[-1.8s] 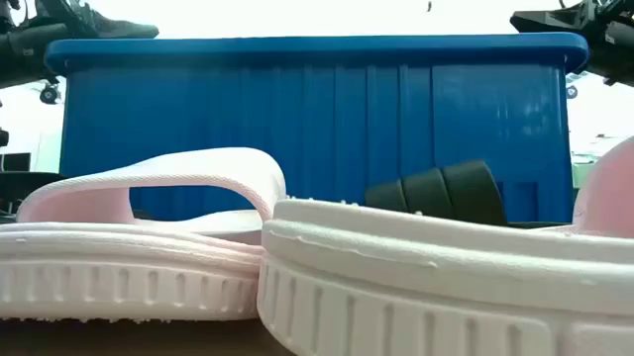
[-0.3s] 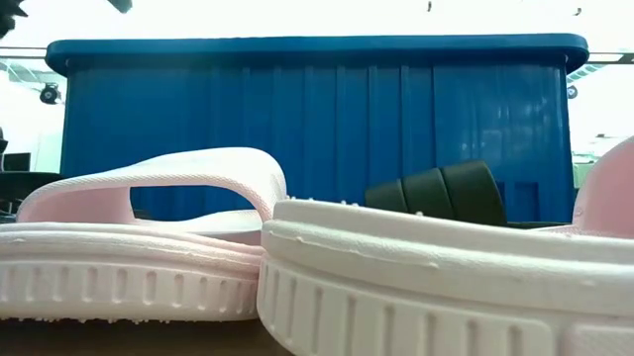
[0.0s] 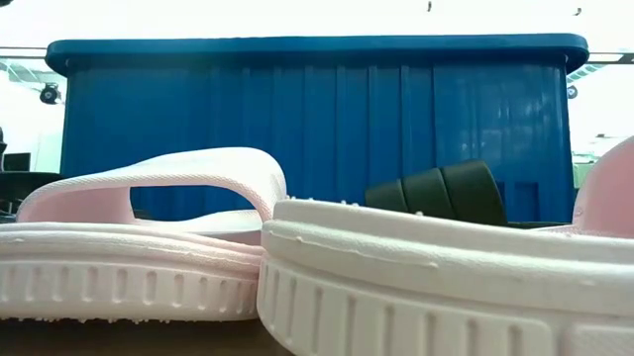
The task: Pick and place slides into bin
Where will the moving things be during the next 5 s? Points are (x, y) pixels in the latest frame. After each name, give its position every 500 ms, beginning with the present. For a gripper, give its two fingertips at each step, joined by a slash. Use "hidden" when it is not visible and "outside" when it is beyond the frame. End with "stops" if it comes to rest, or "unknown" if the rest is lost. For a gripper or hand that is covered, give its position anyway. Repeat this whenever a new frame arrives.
right gripper: outside outside outside outside outside outside outside outside (462, 1)/(502, 38) (473, 58)/(519, 85) (467, 92)/(514, 115)

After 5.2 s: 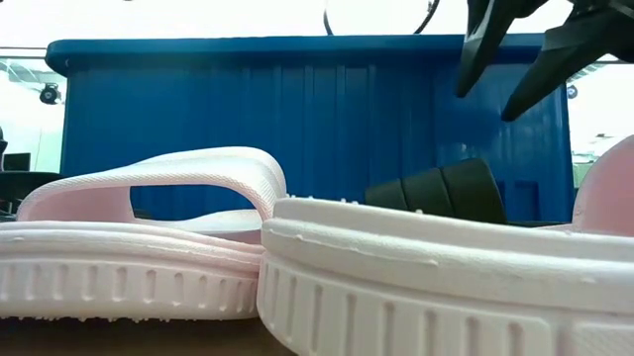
right gripper: (460, 96)/(505, 120) (458, 116)/(501, 138) (444, 136)/(488, 159) (439, 148)/(483, 169) (436, 156)/(481, 177) (430, 165)/(477, 185) (425, 169)/(470, 185) (425, 172)/(458, 174) (426, 173)/(454, 172) stops

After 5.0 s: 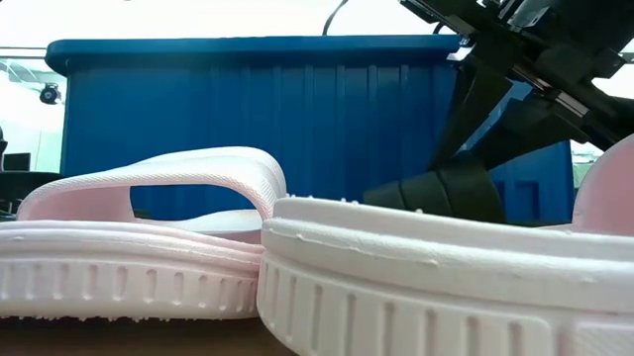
black slide sandal: (480, 226) (480, 221) (478, 204) (476, 185) (473, 163) (463, 125) (449, 77) (434, 38) (412, 4) hidden hidden
right gripper: (427, 173)/(451, 172) (428, 171)/(447, 170) (420, 154)/(438, 151) (410, 132)/(429, 127) (403, 109)/(422, 102) (395, 70)/(415, 62) (392, 31)/(412, 20) outside outside outside outside

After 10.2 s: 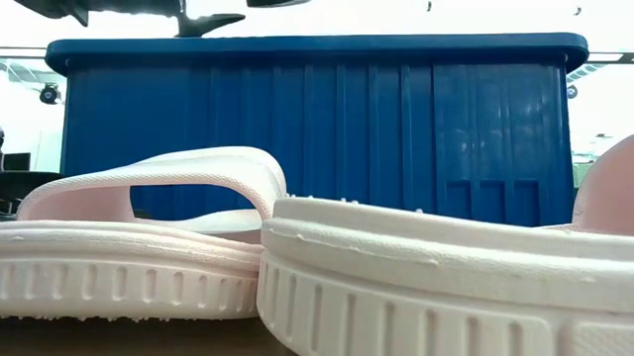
left gripper: (246, 17)/(242, 0) (258, 12)/(253, 0) (261, 7)/(256, 0) (265, 3)/(260, 0) (264, 2)/(259, 0) (263, 1)/(259, 0) (262, 0)/(259, 0) (257, 0)/(254, 0) (257, 0)/(254, 0) (258, 0)/(255, 0) (268, 4)/(265, 0)

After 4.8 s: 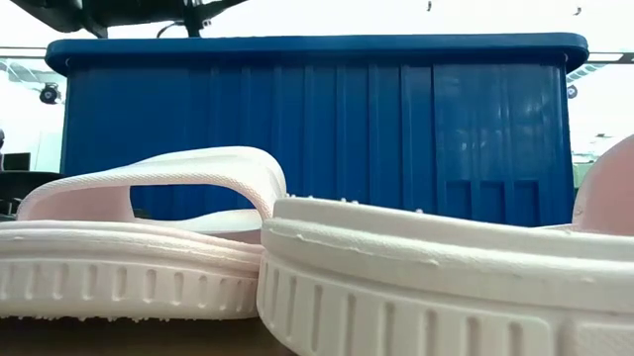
black slide sandal: hidden hidden (317, 1) (331, 3) (361, 6) (356, 7) (355, 7) (328, 4) (300, 1) (287, 0) (285, 0)
left gripper: (260, 0)/(257, 0) (281, 9)/(278, 1) (299, 17)/(296, 2) (302, 22)/(300, 7) (305, 33)/(304, 17) (306, 33)/(305, 19) (306, 34)/(305, 19) (281, 25)/(282, 8) (275, 11)/(271, 2) (273, 3)/(266, 0) (271, 2)/(265, 0)

